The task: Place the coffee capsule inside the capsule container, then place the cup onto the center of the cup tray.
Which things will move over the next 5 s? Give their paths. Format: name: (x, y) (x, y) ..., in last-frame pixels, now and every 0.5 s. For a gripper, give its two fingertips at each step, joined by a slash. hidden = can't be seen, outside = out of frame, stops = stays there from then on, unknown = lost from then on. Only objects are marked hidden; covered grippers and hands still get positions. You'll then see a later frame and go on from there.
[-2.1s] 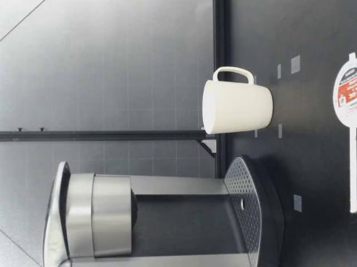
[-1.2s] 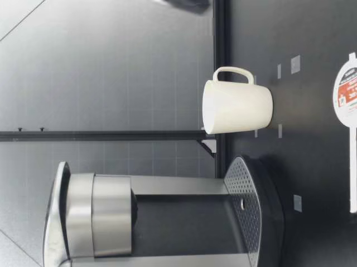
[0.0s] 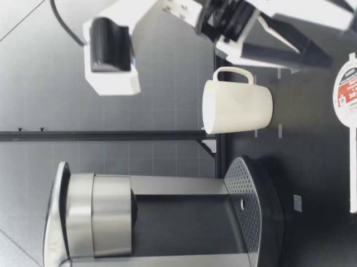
white coffee capsule with red label: (349, 93) (349, 93) (349, 93) (344, 99) (321, 105) (282, 98) (233, 87) (218, 75) (212, 69) (198, 70) (187, 71)
silver coffee machine lid: (69, 217) (69, 217) (69, 217) (69, 217) (69, 217) (69, 217) (69, 217) (69, 217) (68, 217) (67, 217) (55, 219)
right gripper: (356, 42)/(331, 62) (356, 81)/(344, 92) (356, 95)/(344, 104) (356, 103)/(340, 111) (334, 105)/(310, 114) (278, 102)/(262, 108) (221, 89)/(212, 93) (206, 73)/(199, 79) (199, 67)/(192, 72) (184, 67)/(178, 71) (172, 67)/(167, 71)
left gripper: outside outside outside outside outside (93, 236)/(90, 234) (90, 214)/(86, 213) (83, 193)/(77, 193) (74, 183)/(69, 182) (68, 175)/(64, 173) (38, 189)/(34, 186)

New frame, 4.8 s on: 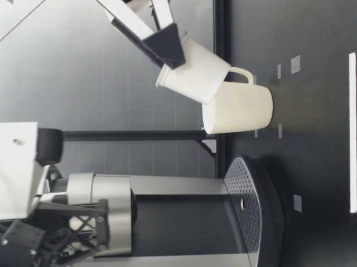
white coffee capsule with red label: (194, 70) (165, 75) (87, 88) (31, 106) (8, 121) (29, 154) (47, 173) (58, 181) (70, 189) (80, 196) (80, 196)
silver coffee machine lid: (64, 217) (45, 221) (37, 223) (31, 224) stops
right gripper: (179, 66)/(173, 70) (149, 70)/(147, 71) (68, 79)/(82, 70) (14, 92)/(30, 88) (0, 108)/(5, 109) (18, 156)/(24, 152) (35, 180)/(42, 173) (48, 188)/(54, 181) (57, 197)/(62, 189) (62, 205)/(67, 195) outside
left gripper: (57, 175)/(53, 172) (17, 205)/(14, 203) (5, 218)/(4, 216) outside outside outside outside outside outside outside outside

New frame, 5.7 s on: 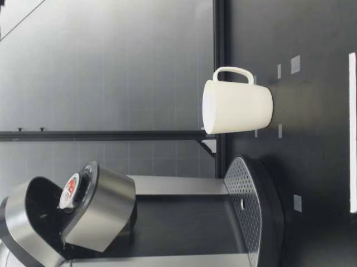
silver coffee machine lid: (30, 224) (43, 221) (54, 218) (60, 218) (69, 217) stops
right gripper: outside outside outside outside outside (17, 82)/(18, 79) (83, 61)/(79, 63) (144, 65)/(138, 71) (195, 72)/(185, 79) (211, 69)/(202, 74) (219, 73)/(212, 77)
left gripper: outside outside outside (21, 212)/(18, 211) (35, 202)/(32, 201) (43, 212)/(41, 211) (36, 234)/(32, 229) (34, 245)/(29, 240) (35, 246)/(30, 241) (41, 248)/(36, 243) (44, 248)/(39, 243)

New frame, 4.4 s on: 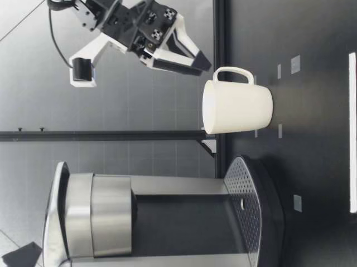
cream mug: (237, 104) (236, 104) (235, 105) (235, 106) (214, 111) (197, 144) (204, 172) (210, 190) (210, 194) (214, 194) (214, 194)
right gripper: (210, 68)/(200, 74) (218, 72)/(210, 76) (225, 76)/(220, 79) (231, 80)/(229, 81) (211, 85)/(209, 86) (195, 116)/(194, 116) (202, 147)/(205, 144) (207, 165)/(211, 152) (208, 169)/(213, 155) (208, 158)/(212, 152) (187, 125)/(189, 121)
left gripper: (40, 248)/(35, 243) (43, 248)/(38, 243) (46, 248)/(41, 243) (49, 249)/(44, 244) (37, 254)/(32, 249) (30, 260)/(24, 255) (29, 264)/(24, 259) (26, 266)/(23, 265) (26, 266)/(23, 266) (26, 266)/(21, 263) (12, 255)/(9, 252)

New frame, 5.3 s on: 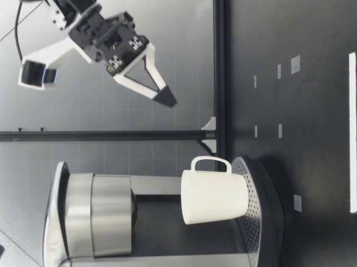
right gripper: (174, 105)/(175, 102) (177, 104)/(176, 102) (179, 103)/(178, 101) (180, 102)/(178, 101) (180, 103)/(178, 101) (180, 103)/(178, 102) (181, 103)/(179, 102) (183, 103)/(181, 102) (184, 103)/(181, 102) (161, 101)/(159, 100) (103, 87)/(102, 86)
left gripper: (3, 249)/(1, 246) (21, 235)/(19, 232) (38, 221)/(37, 218) (44, 217)/(42, 214) (45, 215)/(44, 211) (44, 209)/(43, 206) (44, 203)/(42, 199) (46, 201)/(44, 198) (43, 200)/(41, 197) outside outside

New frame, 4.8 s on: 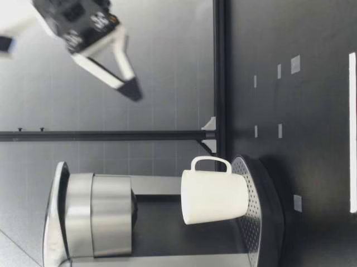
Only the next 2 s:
right gripper: (139, 99)/(137, 98) (50, 70)/(48, 69) (6, 56)/(9, 53) (0, 52)/(2, 52) (0, 51)/(1, 51)

